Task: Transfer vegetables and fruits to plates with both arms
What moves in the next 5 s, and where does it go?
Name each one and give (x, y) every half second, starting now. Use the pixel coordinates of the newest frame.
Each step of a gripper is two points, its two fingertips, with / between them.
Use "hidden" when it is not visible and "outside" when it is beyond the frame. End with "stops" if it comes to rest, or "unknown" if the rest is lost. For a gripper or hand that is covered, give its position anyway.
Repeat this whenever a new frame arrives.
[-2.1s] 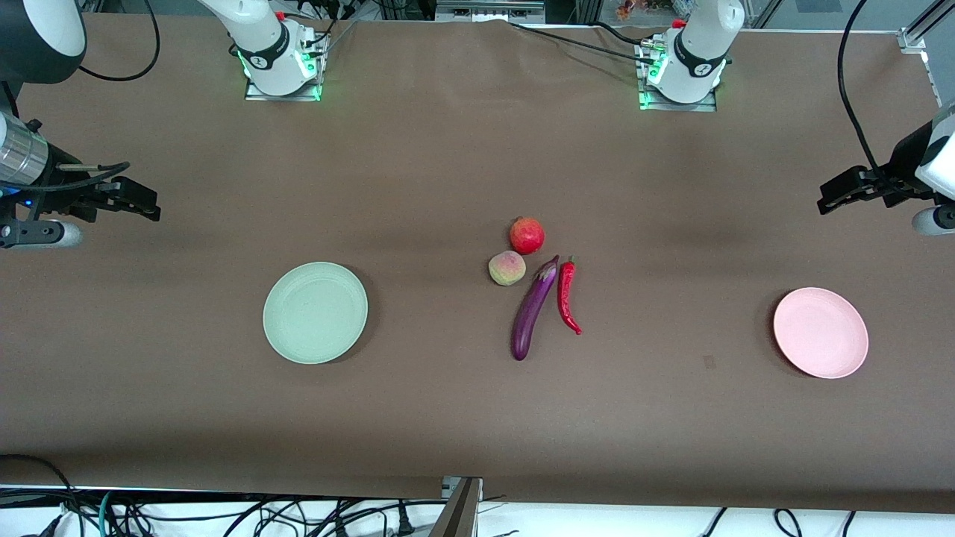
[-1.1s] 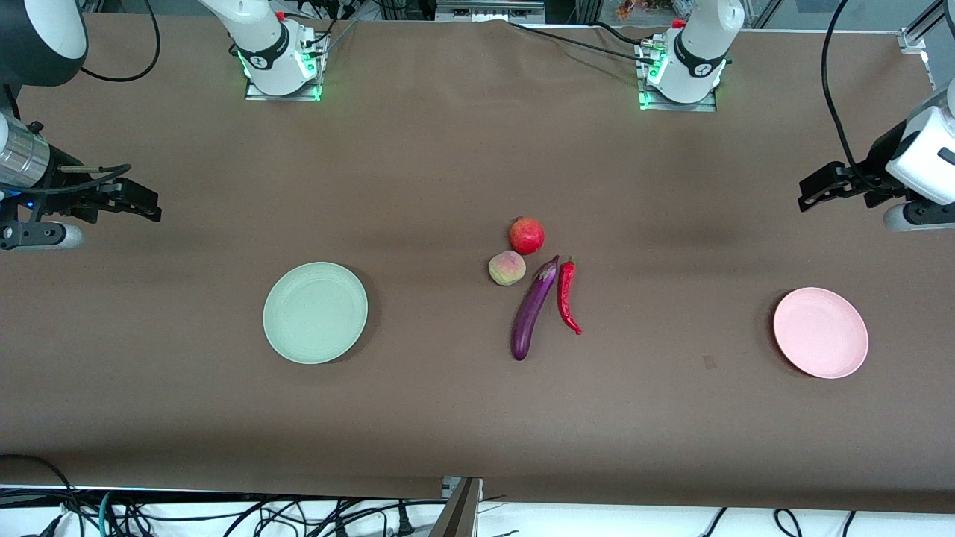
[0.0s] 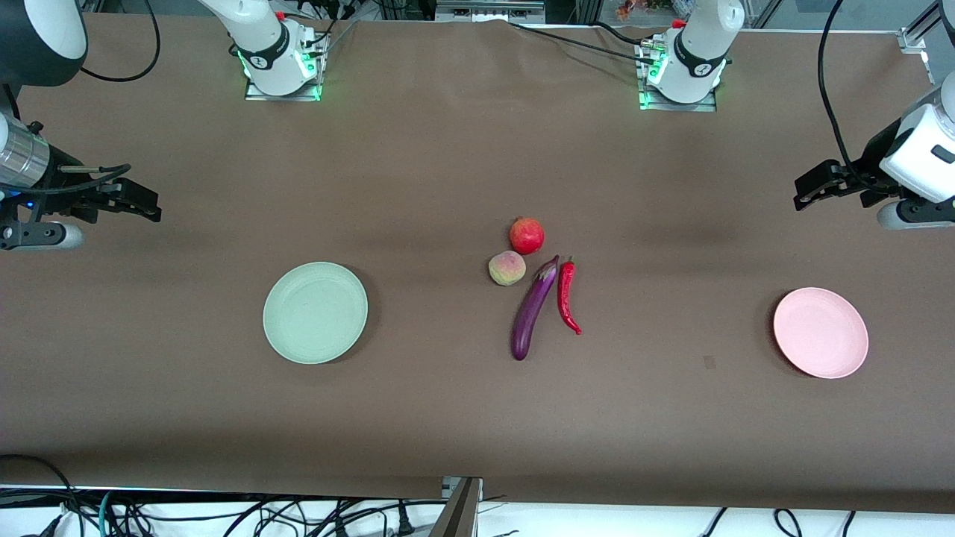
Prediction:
robot's left gripper: (798, 204)/(859, 200) (798, 204)/(859, 200) (798, 204)/(859, 200) (798, 204)/(859, 200) (798, 204)/(859, 200) (798, 203)/(859, 199) (800, 203)/(860, 199) (800, 203)/(860, 199) (800, 203)/(860, 199) (770, 206)/(831, 206) (678, 258)/(728, 259)

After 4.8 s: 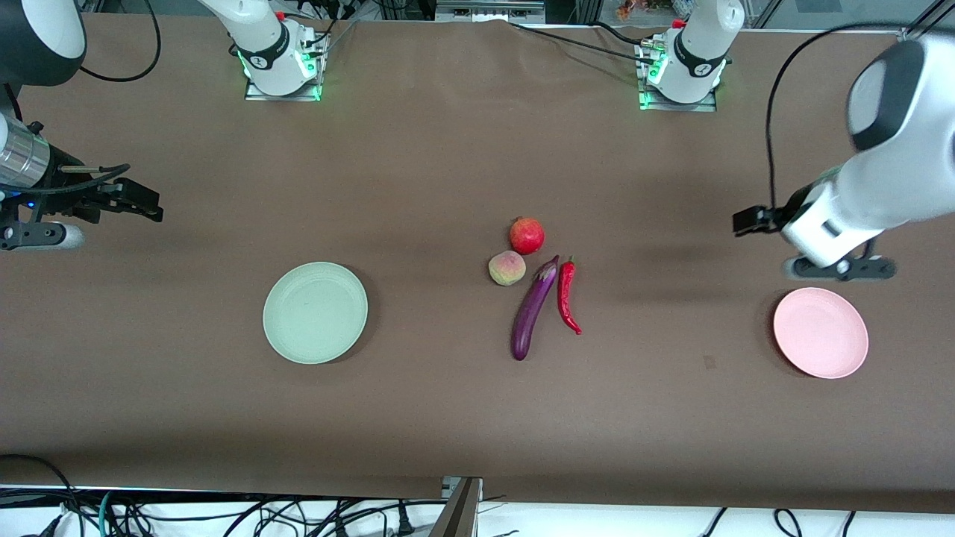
red chili pepper: (569, 297) (569, 297) (569, 297) (569, 297) (583, 299) (664, 318) (784, 321) (815, 326) hidden (810, 330) (810, 330)
robot's left gripper: (736, 231)/(791, 232) (608, 284)/(652, 281) (561, 305)/(598, 297) (557, 305)/(589, 297) (572, 305)/(578, 303) (660, 328)/(667, 329) (795, 325)/(802, 328) (807, 316)/(826, 325) (746, 322)/(782, 339) (611, 316)/(647, 323) (535, 308)/(574, 305)
robot's right gripper: (101, 218)/(158, 217) (106, 220)/(162, 219) (131, 229)/(185, 226) (147, 237)/(198, 234) (213, 247)/(263, 242) (305, 256)/(351, 257) (400, 248)/(443, 254) (489, 227)/(528, 234) (510, 225)/(546, 231) (512, 231)/(541, 234) (522, 237)/(536, 238)

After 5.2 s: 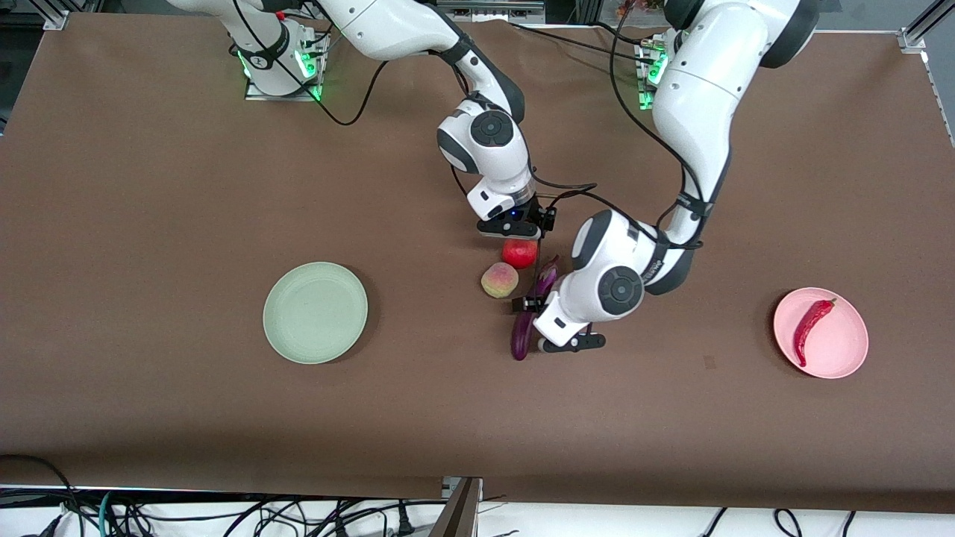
purple eggplant: (533, 307) (537, 310) (615, 328) (723, 337) (808, 332) (833, 338) (824, 343) stops
red pomegranate: (519, 251) (518, 249) (519, 250) (521, 252) (521, 252) (521, 252) hidden (319, 303) (290, 320) (288, 324) (284, 324)
robot's left gripper: (519, 305)/(557, 302) (518, 309)/(540, 308) (595, 331)/(609, 331) (713, 336)/(724, 342) (800, 316)/(810, 324) (822, 332)/(833, 342) (818, 329)/(850, 356) (837, 319)/(874, 346) (867, 263)/(920, 284) (892, 117)/outside (829, 134)/(893, 143)
robot's right gripper: (519, 233)/(541, 235) (509, 233)/(546, 237) (504, 240)/(541, 244) (504, 256)/(541, 259) (506, 260)/(537, 262) (495, 254)/(527, 259) (413, 249)/(450, 256) (270, 320)/(309, 322) (275, 326)/(311, 329) (263, 332)/(305, 334) (309, 322)/(355, 321)

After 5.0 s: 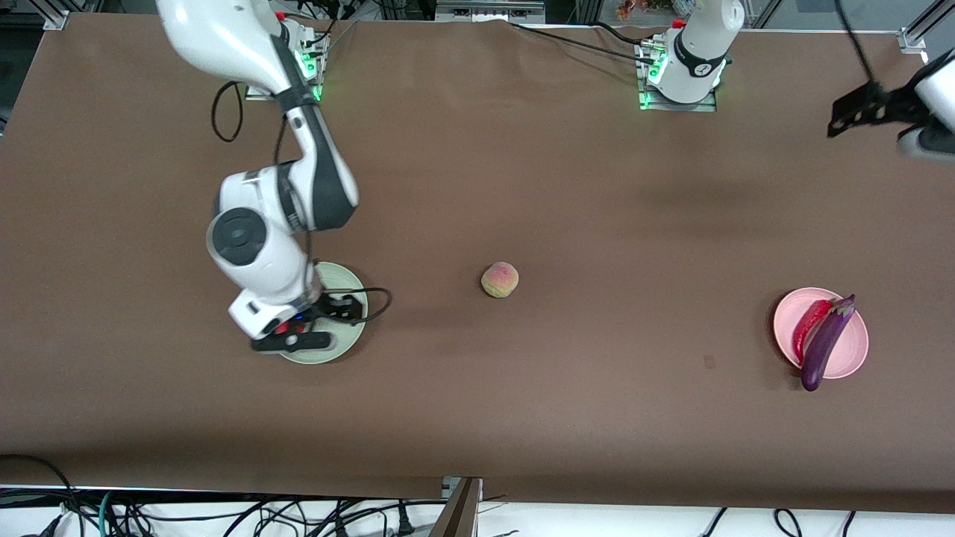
yellow-pink peach: (500, 279) (500, 279) (500, 279) (499, 279) (499, 280) (490, 284) (409, 299) (365, 307) (335, 312) (325, 312) (324, 312)
robot's left gripper: (833, 129)/(898, 138) (807, 180)/(866, 184) (816, 196)/(876, 195) (817, 195)/(878, 194) (827, 198)/(889, 197) (827, 204)/(888, 203) stops
robot's right gripper: (303, 324)/(349, 322) (417, 298)/(460, 303) (464, 289)/(504, 290) (476, 283)/(515, 283) (478, 285)/(516, 284) (478, 288)/(511, 287) (395, 297)/(432, 298) (295, 324)/(332, 322) (303, 321)/(338, 319) (302, 323)/(344, 322) (240, 305)/(288, 301)

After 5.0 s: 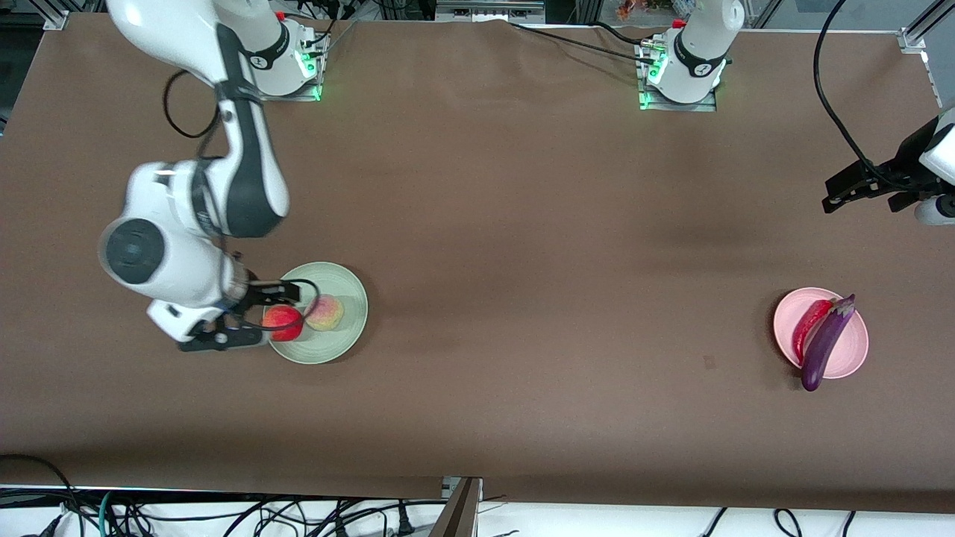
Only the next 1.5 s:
robot's right gripper: (246, 307)/(293, 302) (162, 254)/(215, 253) (112, 223)/(172, 217) (92, 201)/(151, 196)

